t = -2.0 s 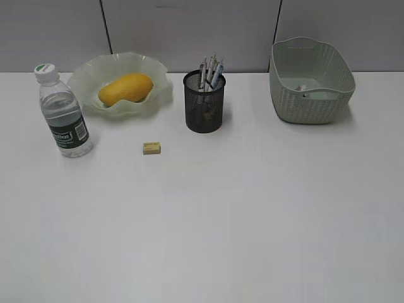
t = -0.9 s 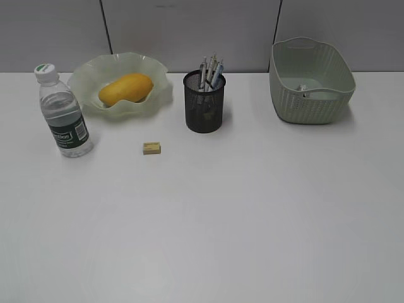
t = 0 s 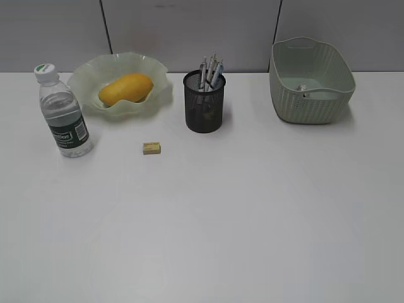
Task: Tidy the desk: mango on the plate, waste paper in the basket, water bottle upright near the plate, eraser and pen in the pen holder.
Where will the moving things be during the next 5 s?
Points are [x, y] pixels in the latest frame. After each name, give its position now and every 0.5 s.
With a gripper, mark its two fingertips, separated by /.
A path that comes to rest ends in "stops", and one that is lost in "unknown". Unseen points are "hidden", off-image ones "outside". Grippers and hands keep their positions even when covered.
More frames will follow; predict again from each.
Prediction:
small yellow eraser: [151, 148] [151, 148] [151, 148] [151, 148] [151, 148] [151, 148] [151, 148] [151, 148] [151, 148] [149, 148] [144, 120]
robot's left gripper: outside outside outside outside/[26, 125] [103, 118]/[133, 117] [123, 139]/[151, 139] [137, 144]/[163, 144] [141, 144]/[166, 143] [141, 151]/[165, 151] [143, 151]/[158, 151] [137, 129]/[153, 129]

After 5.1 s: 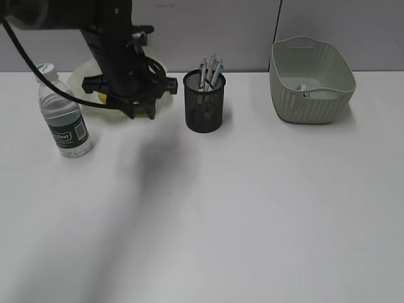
small yellow eraser: [142, 112] [164, 63] [184, 51] [198, 71] hidden hidden hidden hidden hidden hidden hidden
robot's left gripper: [136, 114]/[152, 114] [158, 66]/[174, 63] [181, 54]/[196, 49] [196, 72]/[210, 68] [192, 71]/[215, 63] [169, 47]/[196, 44] [102, 72]/[132, 80] [67, 38]/[101, 46] outside outside outside

